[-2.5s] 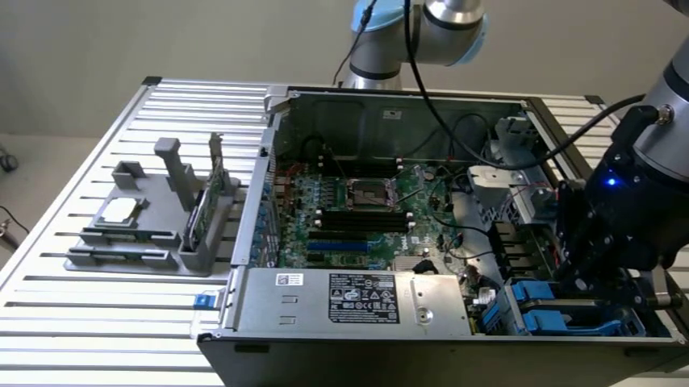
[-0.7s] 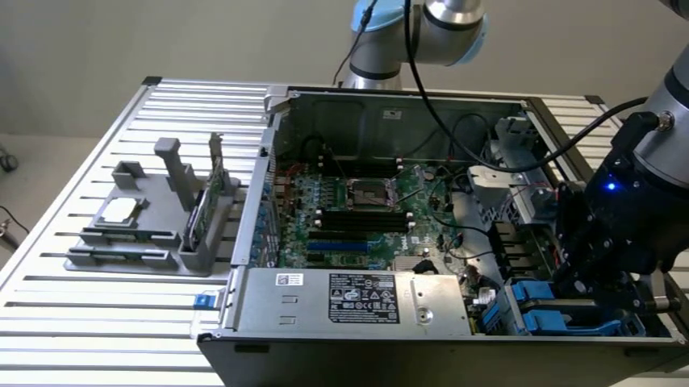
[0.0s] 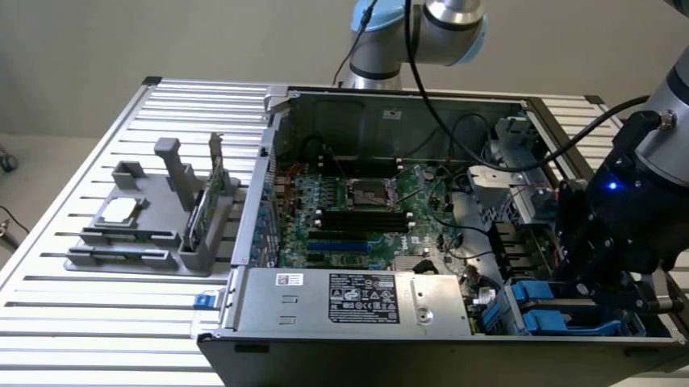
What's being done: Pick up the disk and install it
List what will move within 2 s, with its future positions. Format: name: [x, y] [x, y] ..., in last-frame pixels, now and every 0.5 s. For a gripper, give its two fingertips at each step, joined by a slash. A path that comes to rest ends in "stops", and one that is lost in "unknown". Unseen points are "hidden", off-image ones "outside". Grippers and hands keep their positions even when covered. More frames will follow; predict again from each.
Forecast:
gripper: [568, 292]/[562, 279] [572, 288]/[565, 275] [571, 285]/[564, 271] [566, 281]/[559, 267] [559, 270]/[557, 266]

